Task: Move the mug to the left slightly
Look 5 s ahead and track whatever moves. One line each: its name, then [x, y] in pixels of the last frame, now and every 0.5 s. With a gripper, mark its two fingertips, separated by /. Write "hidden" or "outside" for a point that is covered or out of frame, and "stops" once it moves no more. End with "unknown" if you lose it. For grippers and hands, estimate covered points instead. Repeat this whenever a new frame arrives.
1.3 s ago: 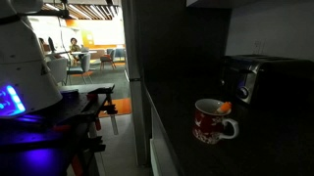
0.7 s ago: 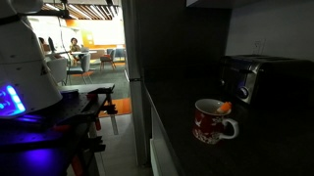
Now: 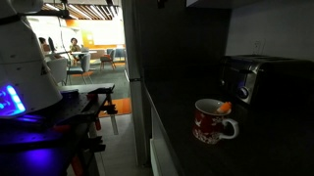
red patterned mug: [213, 121] [213, 121] [213, 121] [213, 121] [213, 121] [213, 121] [214, 120] [207, 110] [194, 97] [188, 95] [188, 100]
gripper: [165, 2]/[162, 8] [181, 54]/[173, 51] [197, 76]/[184, 69] [205, 95]/[191, 84] [207, 108]/[194, 95] [209, 113]/[199, 103] [206, 109]/[204, 108] [204, 101]/[202, 100] [187, 79]/[186, 79] [184, 88]/[183, 87] [185, 89]/[183, 88]

